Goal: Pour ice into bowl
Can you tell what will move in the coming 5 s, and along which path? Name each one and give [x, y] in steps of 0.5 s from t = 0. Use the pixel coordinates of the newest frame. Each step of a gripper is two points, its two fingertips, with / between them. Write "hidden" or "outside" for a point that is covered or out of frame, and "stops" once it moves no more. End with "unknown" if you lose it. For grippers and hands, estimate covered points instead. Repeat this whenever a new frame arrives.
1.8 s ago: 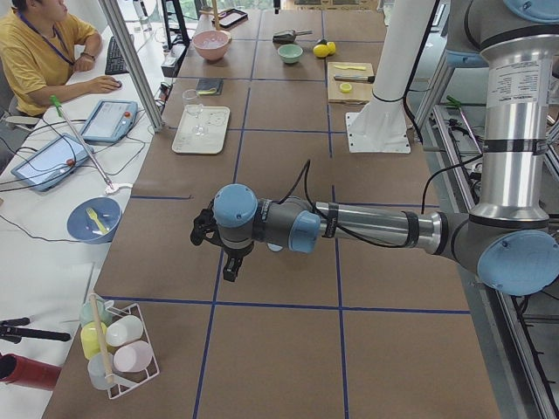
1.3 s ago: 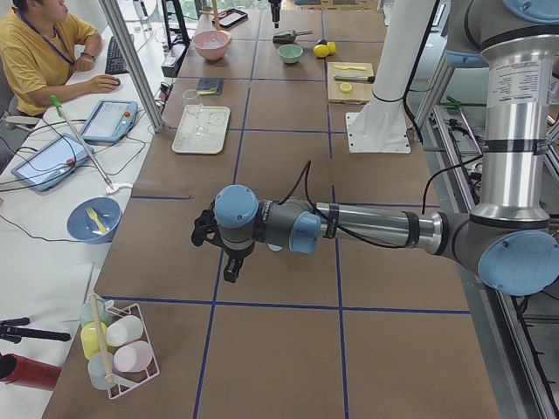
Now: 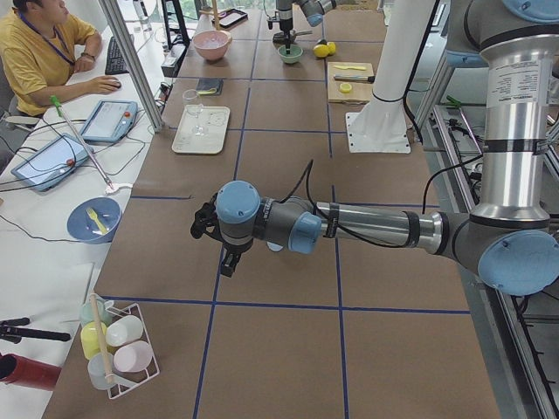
green bowl: [290, 54] [287, 53] [283, 60] [279, 87] [276, 111] [277, 132] [278, 141] stops
robot's left gripper: [231, 269]/[244, 241] [231, 269]/[244, 241] [229, 268]/[243, 240] [228, 265]/[243, 237] [227, 251]/[245, 226] [232, 241]/[250, 218] [229, 228]/[245, 206] [227, 232]/[240, 209] [241, 222]/[249, 198] [260, 228]/[262, 203] [274, 236]/[276, 211]
robot's right gripper: [287, 53]/[287, 47] [287, 51]/[287, 51] [280, 50]/[280, 50] [275, 72]/[275, 72] [284, 111]/[285, 111] [285, 131]/[286, 131] [284, 138]/[285, 137] [282, 128]/[289, 124] [273, 100]/[282, 97] [261, 89]/[271, 86] [257, 85]/[267, 83]

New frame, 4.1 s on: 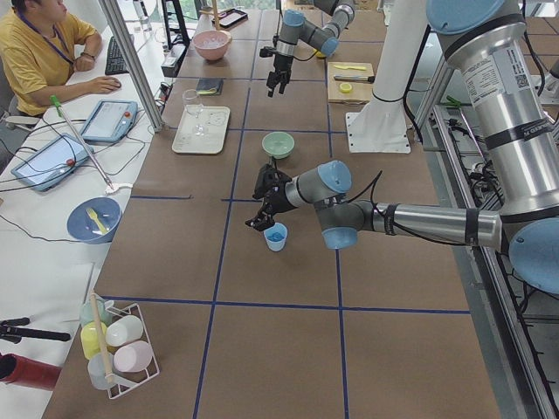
light blue cup: [275, 237] [275, 237] [275, 237] [275, 237] [275, 237] [275, 237] [275, 237] [275, 237] [273, 237] [271, 237] [268, 213]
robot's left gripper: [244, 223]/[252, 199] [262, 228]/[264, 203] [278, 238]/[278, 215] [288, 244]/[290, 221] [286, 250]/[288, 229] [284, 248]/[286, 227] [279, 250]/[280, 229] [271, 248]/[272, 228] [267, 249]/[267, 229] [265, 251]/[266, 233] [262, 247]/[264, 233]
robot's right gripper: [271, 98]/[281, 95] [260, 88]/[270, 85] [256, 85]/[267, 82] stops

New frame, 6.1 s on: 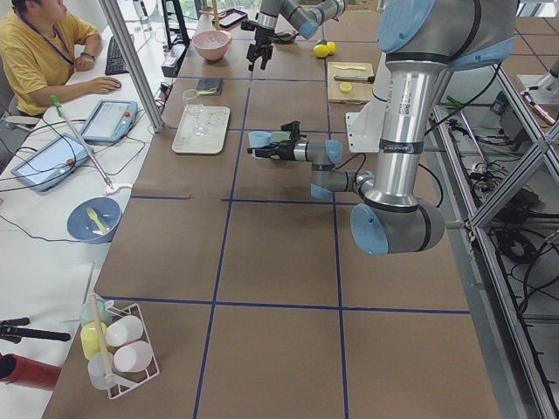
light blue cup: [259, 144] [264, 139] [265, 141] [266, 144] [267, 147] [269, 147] [271, 147] [272, 147] [276, 156] [276, 177] [275, 200]
robot's left gripper: [247, 152]/[255, 149] [252, 143]/[260, 144] [253, 141]/[261, 149] [254, 142]/[261, 154] [259, 141]/[264, 155] [263, 138]/[267, 153] [264, 134]/[267, 150] [263, 143]/[269, 154] [265, 169]/[273, 166] [265, 199]/[269, 187] [263, 228]/[265, 216]
robot's right gripper: [250, 71]/[261, 70] [248, 67]/[260, 66] [247, 66]/[259, 65] [247, 66]/[259, 65] [248, 65]/[259, 64] [249, 64]/[261, 63] [250, 64]/[262, 63] [250, 64]/[262, 62] stops

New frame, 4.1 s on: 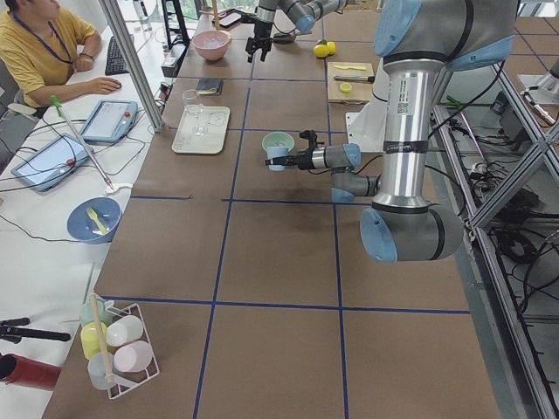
light blue cup: [277, 158] [276, 181] [275, 204] [274, 226] [274, 231] [275, 233] [275, 235] stops
robot's left gripper: [266, 174]/[272, 168] [264, 204]/[267, 192] [263, 231]/[266, 218] [265, 240]/[268, 228] [266, 243]/[268, 230] [267, 247]/[270, 234] [269, 248]/[272, 231] [270, 251]/[274, 231] [279, 251]/[284, 231] [296, 250]/[307, 232] [307, 265]/[323, 251]

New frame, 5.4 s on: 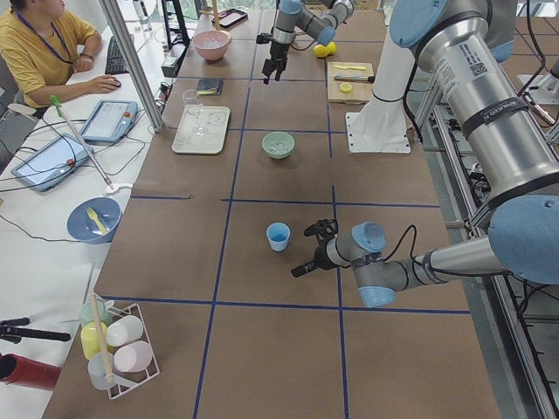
green bowl: [278, 145] [278, 145] [278, 145] [278, 145] [276, 143] [274, 139] [268, 99] [273, 81] [279, 68] [285, 60] [287, 61]
ice cubes: [278, 147] [278, 147] [278, 147] [278, 147] [276, 144] [274, 141] [268, 101] [273, 83] [279, 70] [285, 61] [287, 63]
robot's left gripper: [295, 272]/[314, 262] [254, 270]/[273, 260] [217, 252]/[238, 238] [215, 246]/[236, 232] [215, 246]/[236, 232] [216, 247]/[237, 232] [220, 252]/[238, 233] [220, 249]/[236, 229] [217, 244]/[233, 224] stops
robot's right gripper: [264, 82]/[274, 79] [274, 108]/[284, 102] [274, 129]/[284, 121] [277, 136]/[285, 129] [280, 138]/[282, 136] [279, 133]/[280, 133] [273, 98]/[274, 98] [274, 67]/[275, 67] [281, 52]/[281, 52] [284, 54]/[284, 54] [286, 55]/[286, 55]

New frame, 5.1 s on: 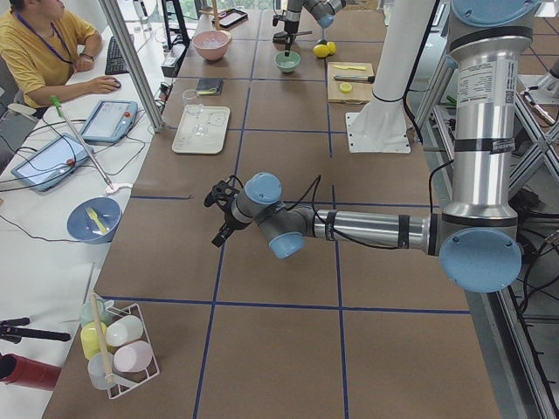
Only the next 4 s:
robot's left gripper: [216, 242]/[232, 222] [217, 244]/[232, 224] [216, 266]/[231, 243] [223, 279]/[234, 251] [229, 286]/[241, 258] [238, 312]/[249, 282] [244, 312]/[255, 282] [248, 296]/[259, 267] [241, 289]/[252, 261]
robot's right gripper: [286, 56]/[286, 55] [283, 53]/[285, 49] [276, 34]/[279, 29] [272, 19]/[272, 12] stops

